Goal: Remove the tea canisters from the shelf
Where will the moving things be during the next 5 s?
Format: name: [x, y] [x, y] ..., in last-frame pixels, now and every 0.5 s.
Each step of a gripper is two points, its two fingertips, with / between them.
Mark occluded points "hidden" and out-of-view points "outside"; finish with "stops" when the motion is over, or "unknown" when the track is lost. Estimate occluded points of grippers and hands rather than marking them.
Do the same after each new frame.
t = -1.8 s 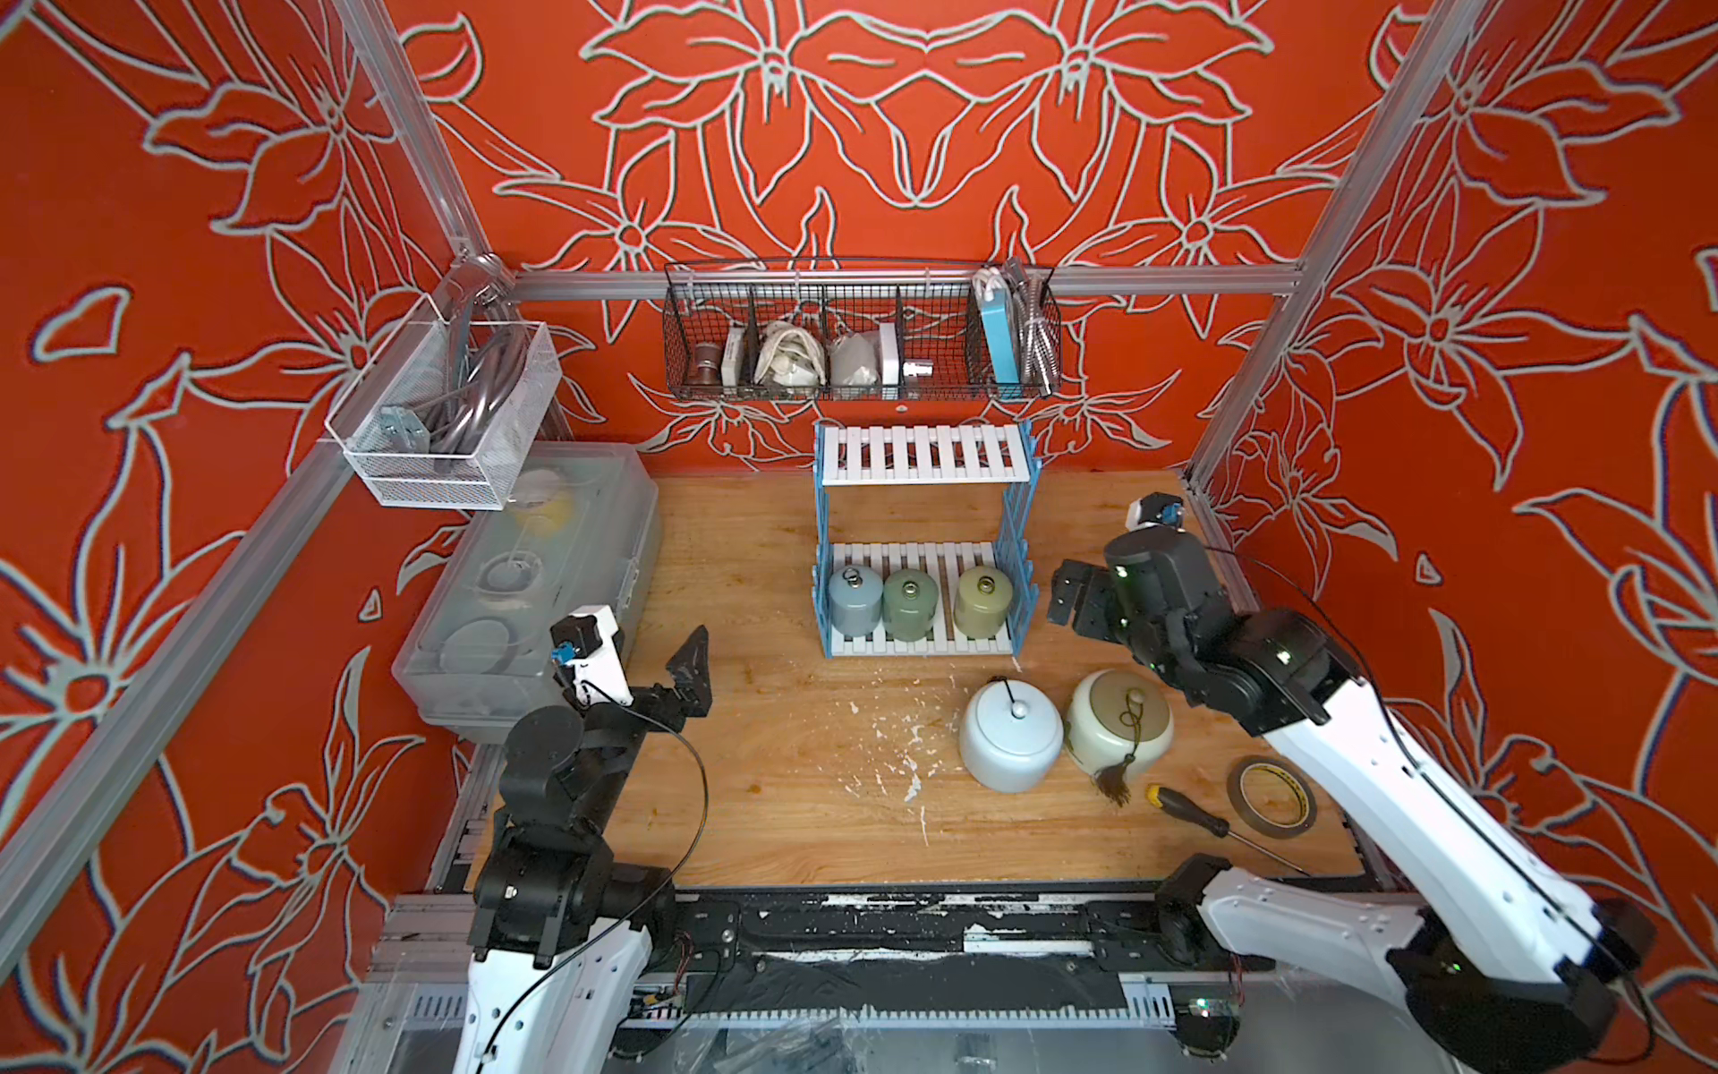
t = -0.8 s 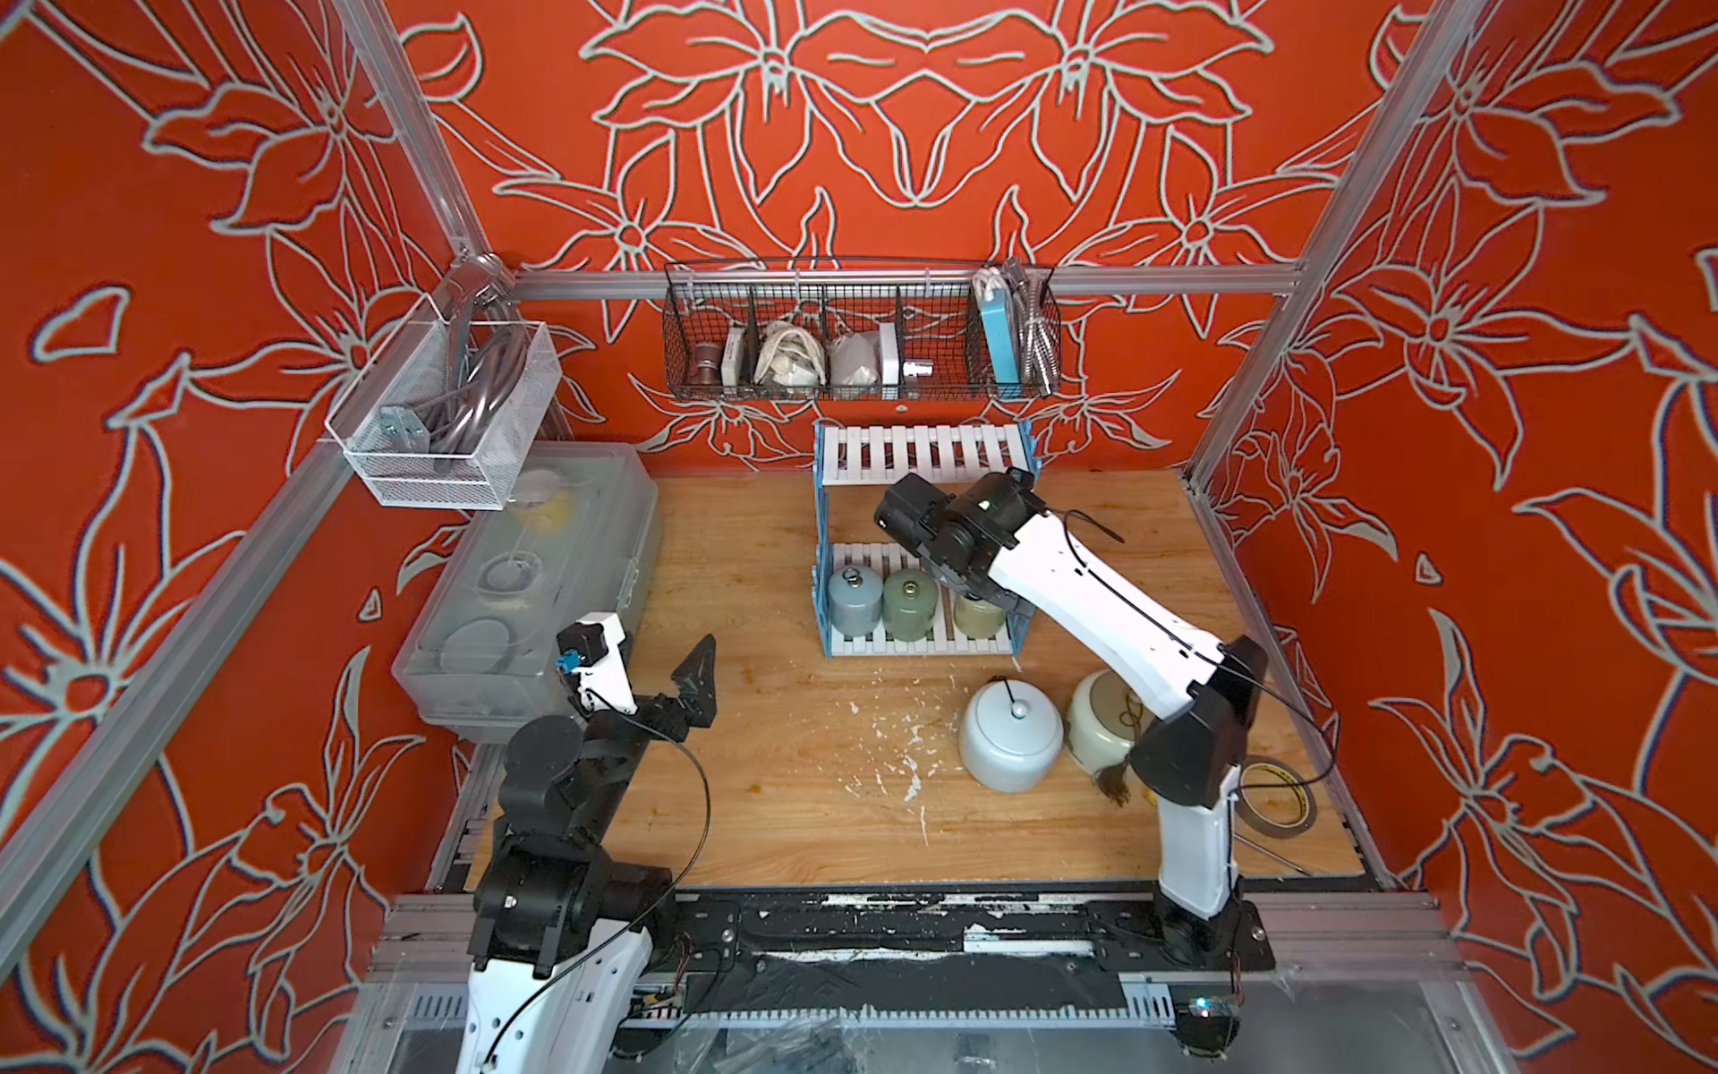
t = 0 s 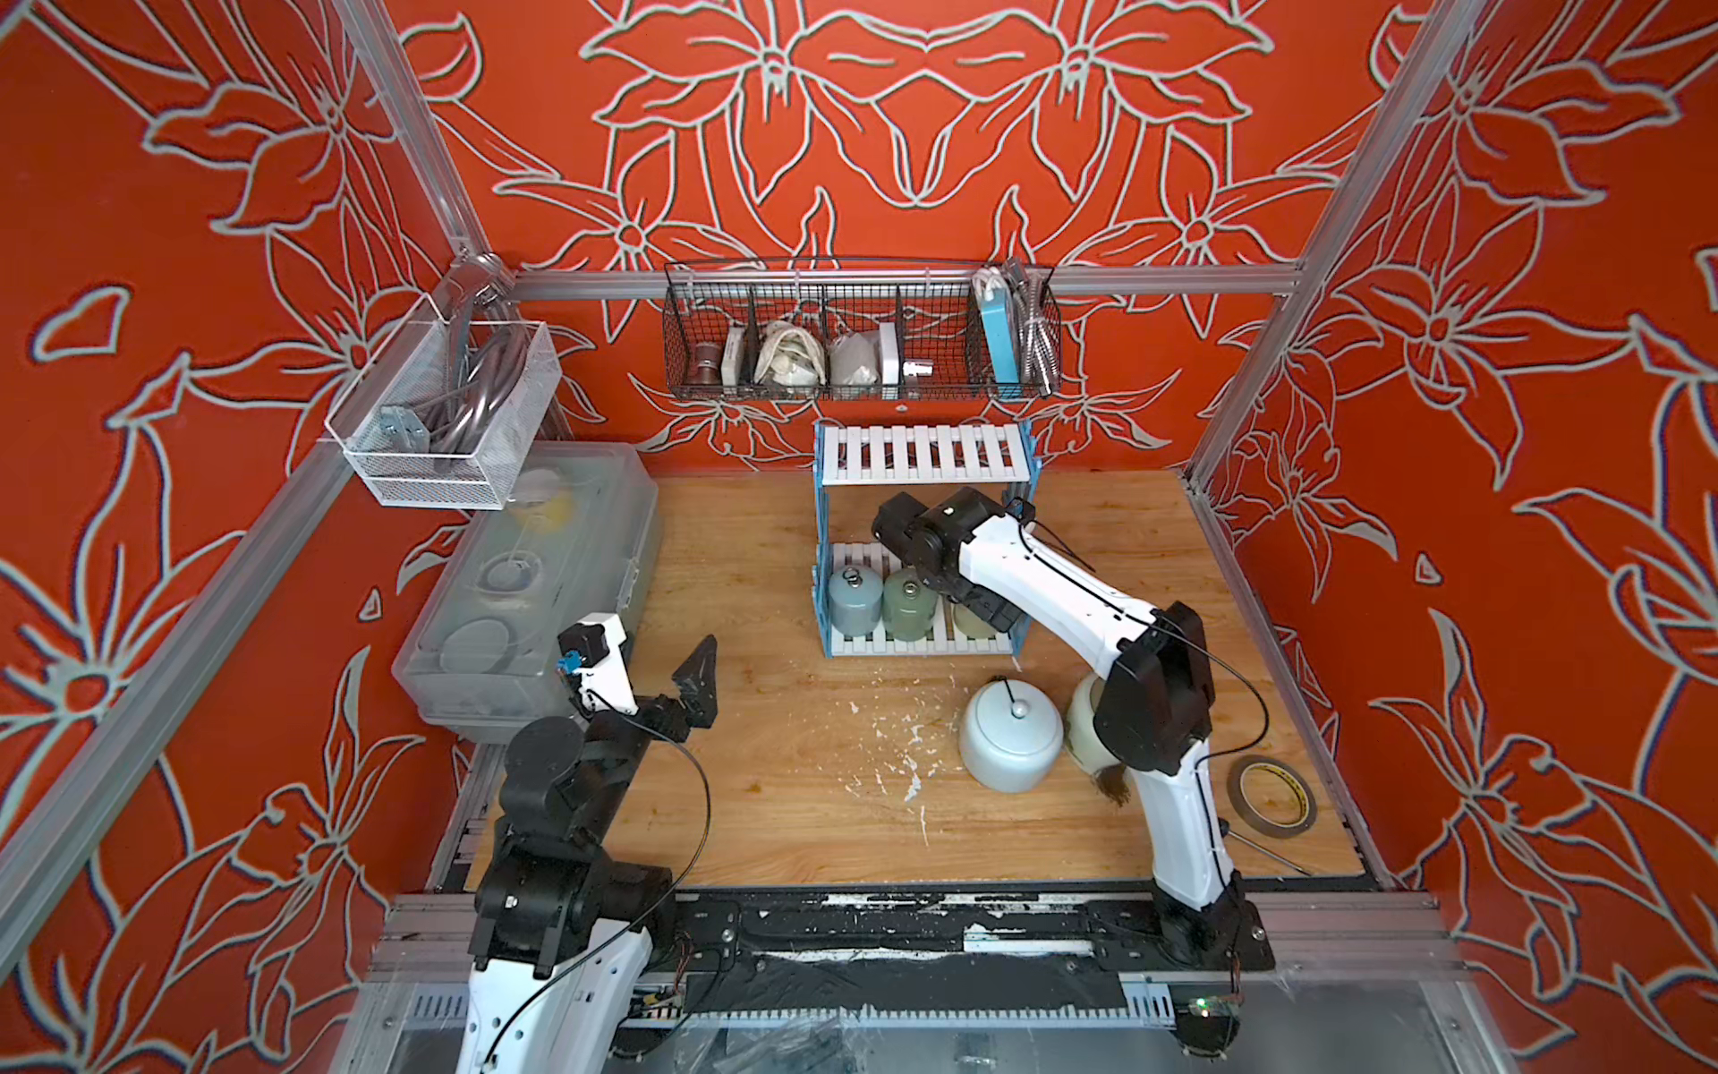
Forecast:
yellow-green tea canister: [983, 601] [983, 601] [983, 601] [983, 601] [980, 593] [969, 594] [942, 615] [910, 652] [899, 685] [899, 717] [902, 719]
robot's right gripper: [969, 567]/[1022, 607] [964, 573]/[1011, 613] [969, 577]/[1011, 613] [969, 577]/[1008, 611] [966, 559]/[1012, 592] [951, 548]/[1009, 569] [921, 598]/[981, 596] [886, 658]/[931, 628] [877, 710]/[899, 657] [881, 744]/[891, 689] [885, 752]/[889, 696]

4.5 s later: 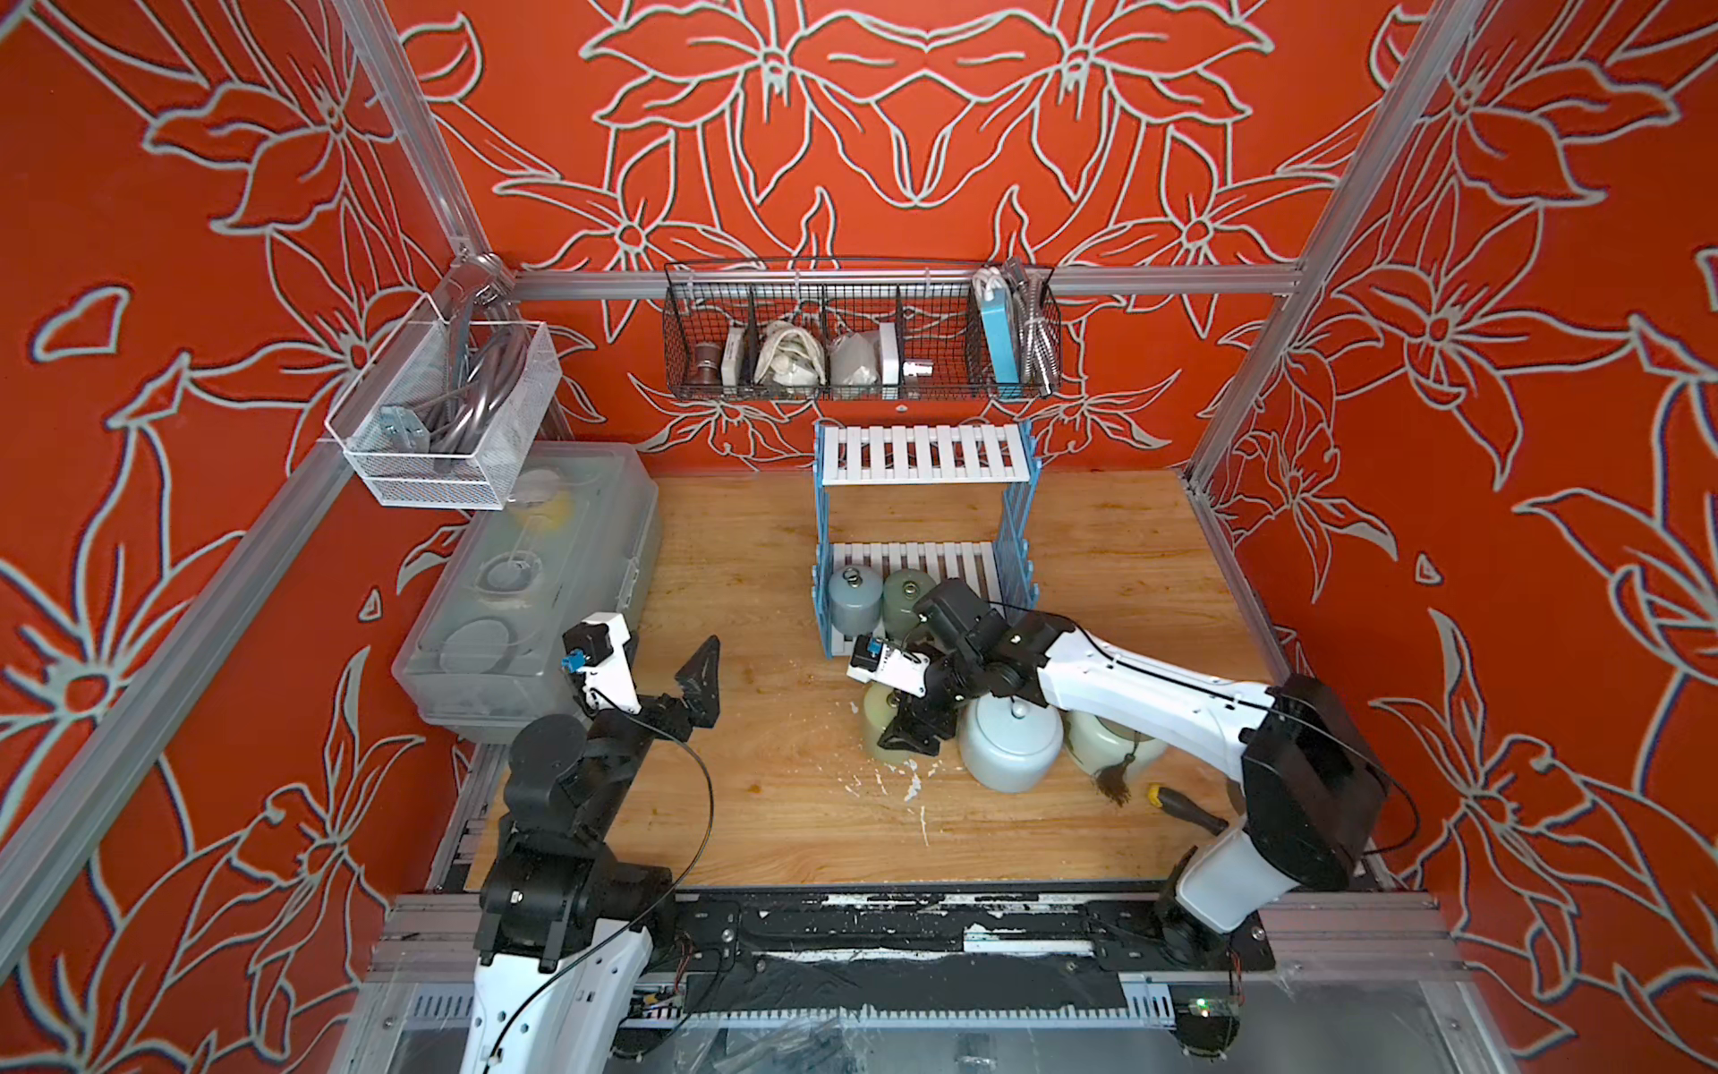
robot's left gripper: [640, 634]/[716, 639] [640, 634]/[716, 639] [642, 634]/[717, 639] [643, 634]/[718, 639] [661, 629]/[735, 641] [724, 583]/[786, 624] [795, 562]/[831, 628] [849, 572]/[861, 649] [886, 560]/[890, 630] [908, 563]/[911, 626] [911, 566]/[916, 624]
robot's right gripper: [881, 744]/[891, 689] [885, 752]/[889, 696] [894, 754]/[897, 691] [887, 754]/[889, 684] [894, 708]/[909, 632] [944, 652]/[985, 588] [1033, 646]/[1095, 599] [1075, 668]/[1147, 634] [1092, 660]/[1170, 632] stops

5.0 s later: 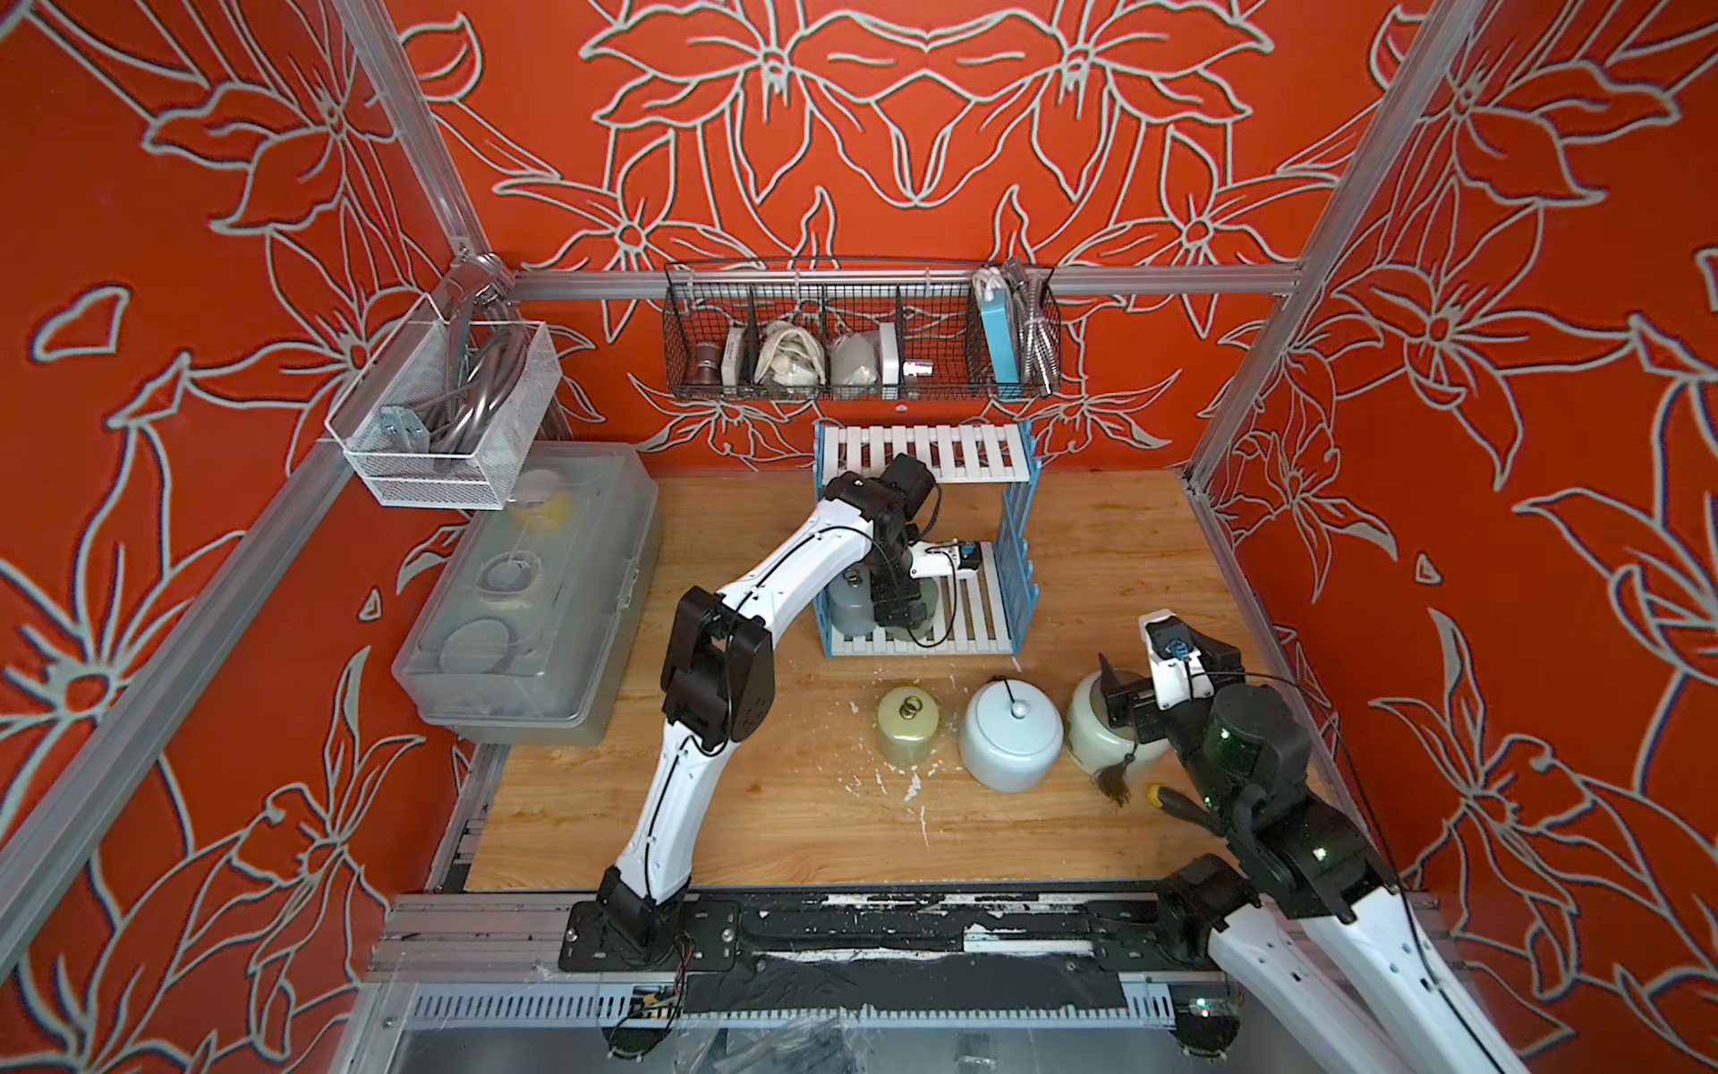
green tea canister: [910, 604] [910, 604] [910, 607] [907, 613] [903, 615] [882, 615] [842, 672] [829, 694] [824, 710] stops
robot's left gripper: [910, 567]/[916, 625] [913, 567]/[919, 623] [912, 581]/[919, 636] [912, 595]/[917, 641] [911, 583]/[916, 633] [886, 583]/[887, 641] [836, 649]/[833, 712] [827, 681]/[823, 742] [825, 688]/[821, 746] stops

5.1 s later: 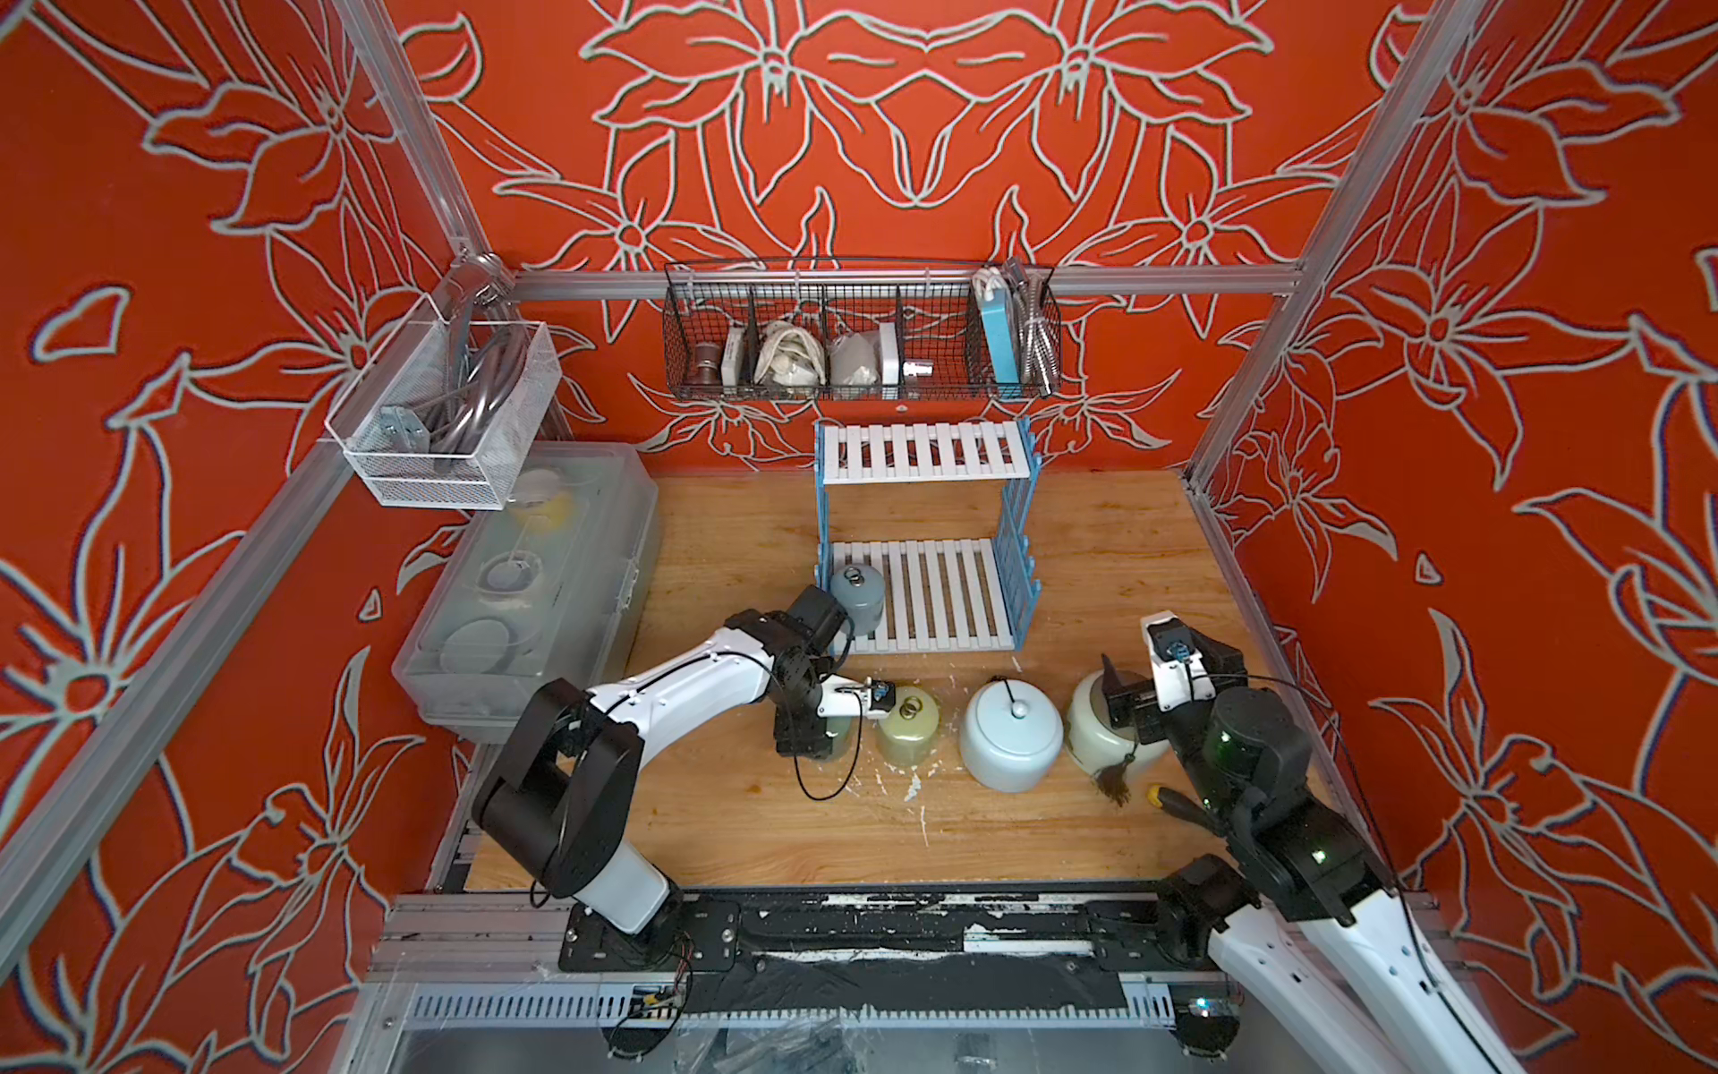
blue-grey tea canister: [854, 599] [854, 599] [854, 599] [854, 599] [854, 599] [854, 599] [854, 599] [856, 601] [865, 610] [876, 610] [839, 639]
robot's left gripper: [825, 696]/[823, 753] [830, 675]/[828, 746] [814, 649]/[834, 724] [741, 614]/[800, 649] [670, 619]/[741, 630] [660, 618]/[732, 624] [656, 616]/[729, 621] stops
robot's right gripper: [1105, 656]/[1187, 632] [1104, 657]/[1186, 633] [1051, 664]/[1115, 620] [970, 648]/[1014, 585] [899, 627]/[932, 565] [855, 613]/[882, 555] [842, 618]/[865, 565] [845, 613]/[865, 569] [853, 622]/[871, 578] [868, 623]/[889, 572] [839, 669]/[854, 607]

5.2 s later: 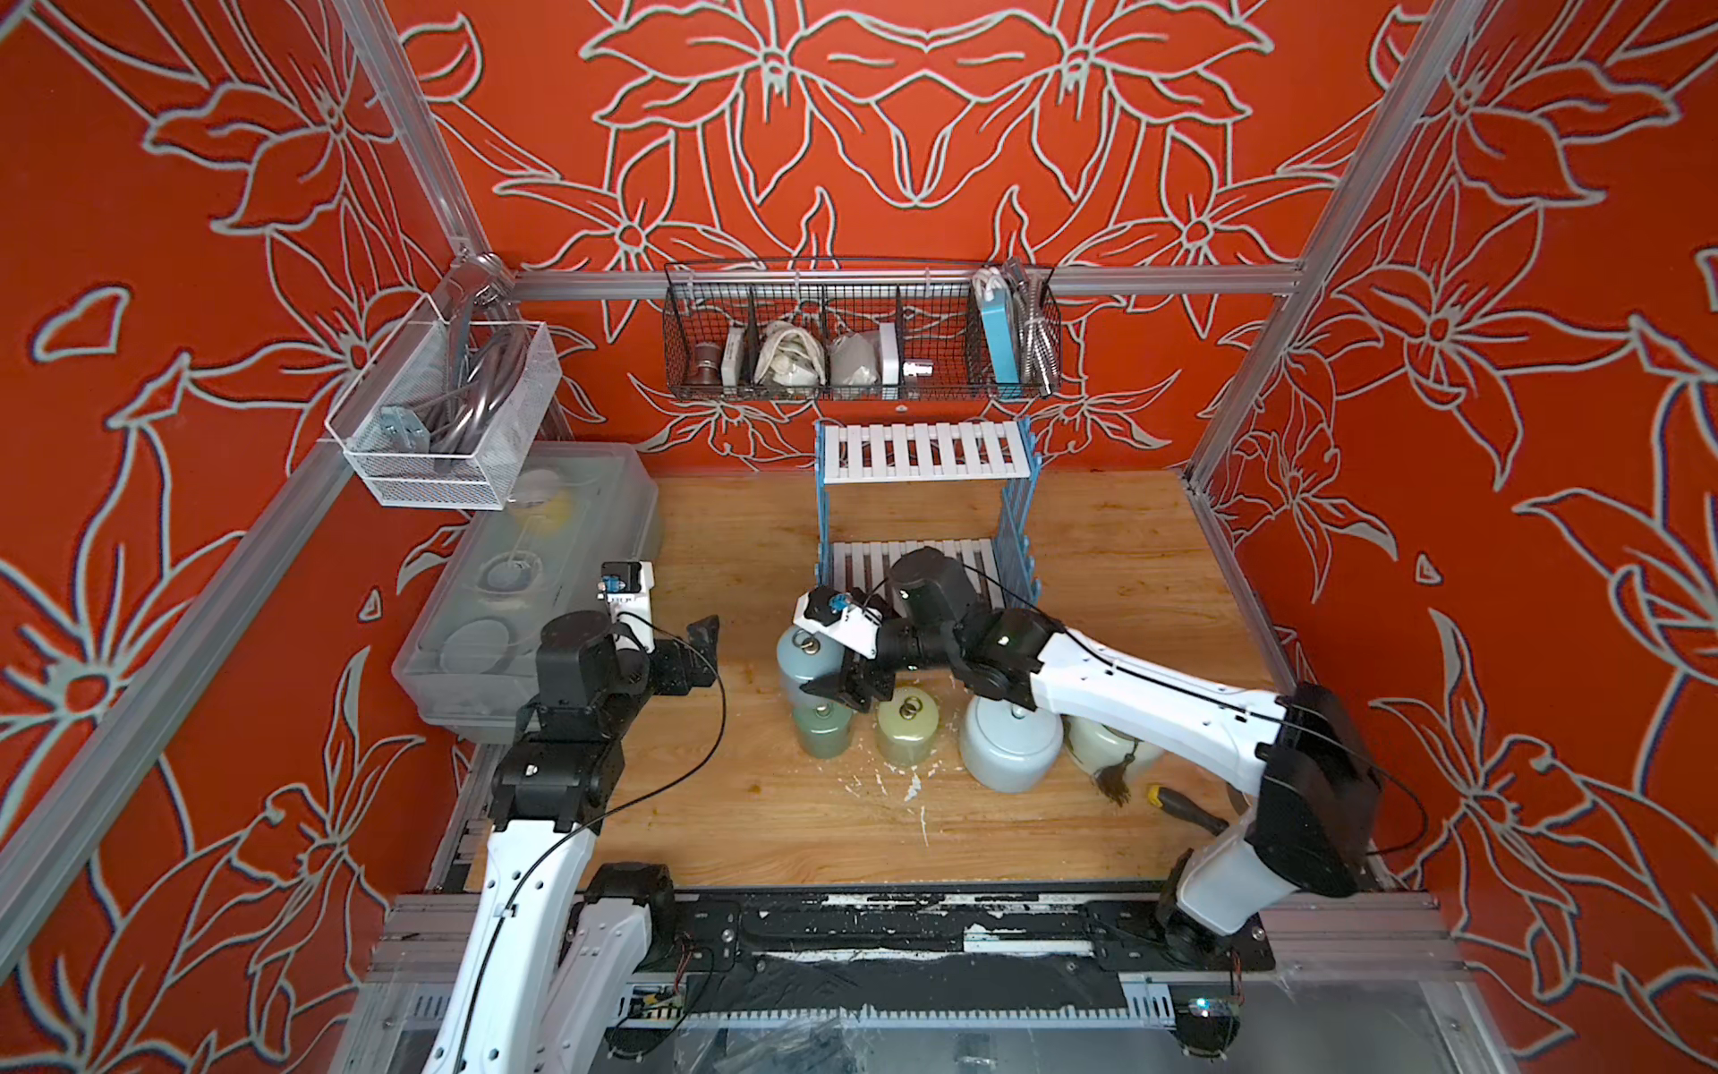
blue-grey tea canister: [811, 661] [749, 685] [745, 695] [738, 709] stops
robot's left gripper: [639, 619]/[714, 620] [590, 619]/[672, 607] [552, 619]/[639, 600] [548, 618]/[635, 597] [551, 617]/[637, 597] [601, 595]/[681, 586] [662, 584]/[730, 583] [678, 602]/[742, 605] [681, 607]/[744, 610] stops
robot's right gripper: [802, 687]/[816, 625] [737, 703]/[752, 644] [732, 715]/[747, 660] [729, 735]/[739, 678] [720, 735]/[733, 665] [758, 670]/[788, 595] [922, 588]/[980, 537] [1079, 584]/[1155, 565] [1109, 613]/[1185, 609] stops

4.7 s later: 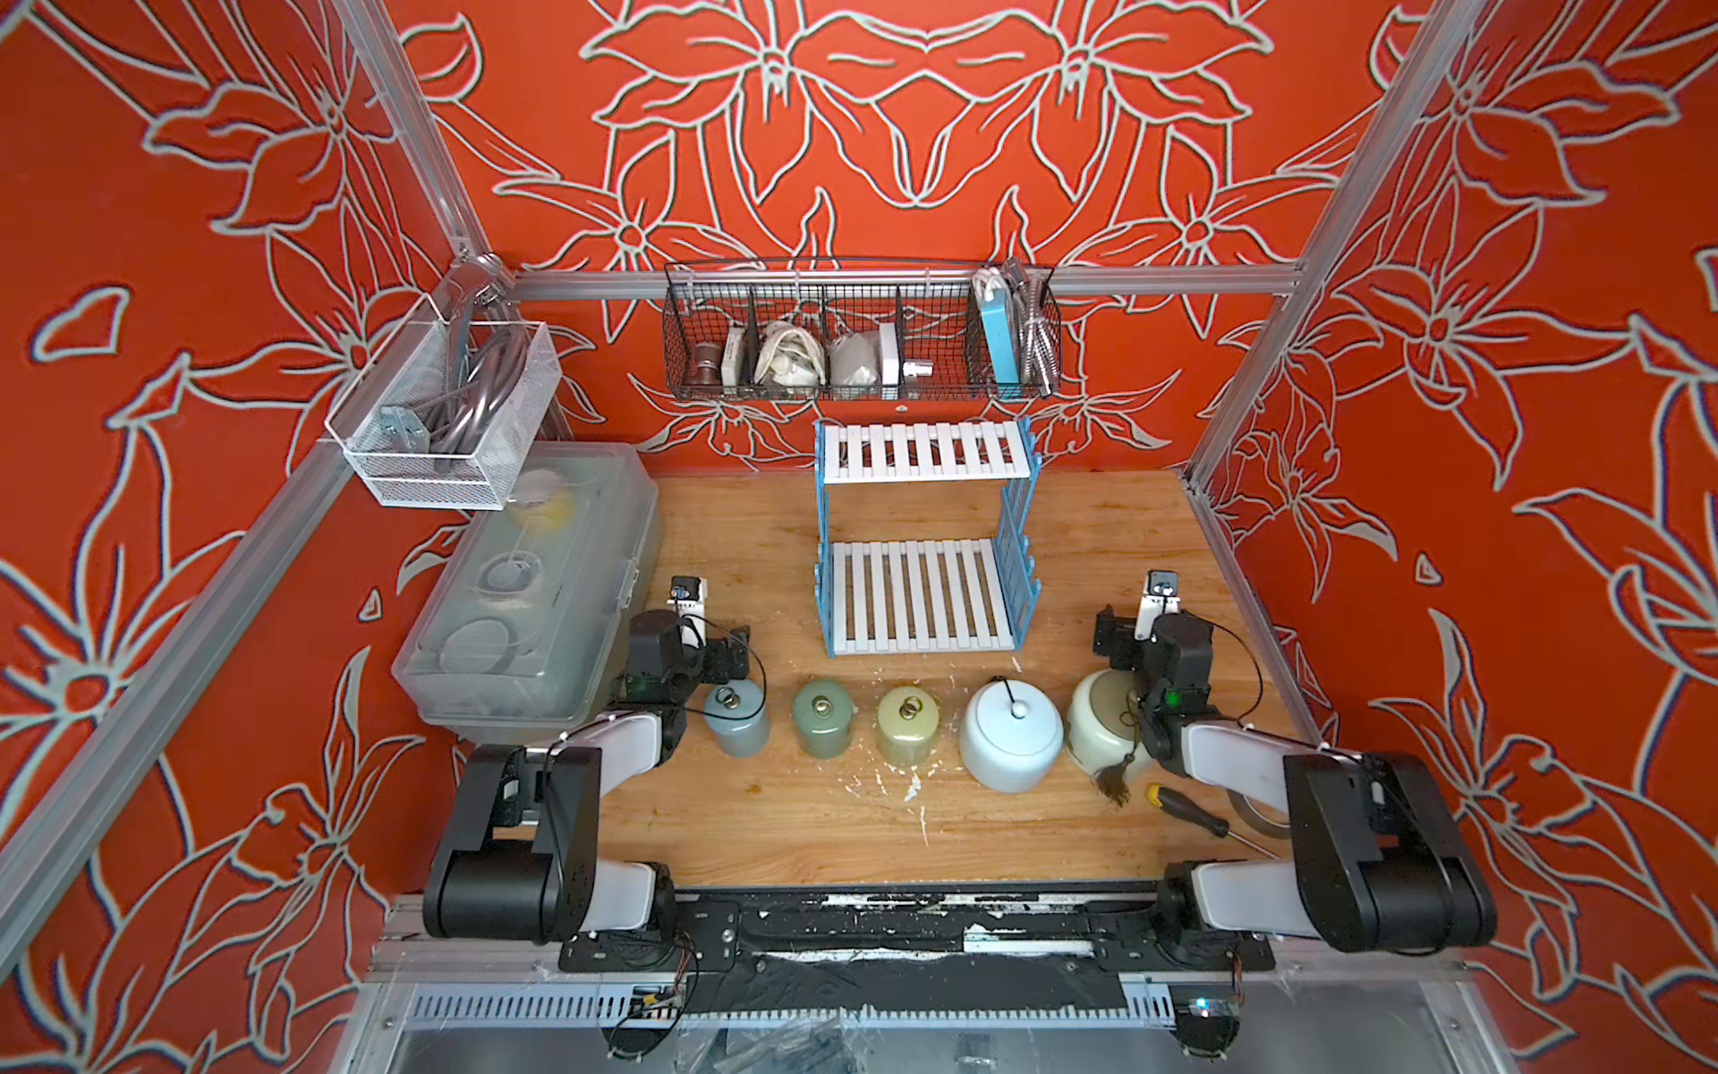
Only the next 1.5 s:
robot's left gripper: [686, 625]/[747, 629] [684, 582]/[737, 578] [688, 631]/[748, 634] [691, 629]/[751, 633]

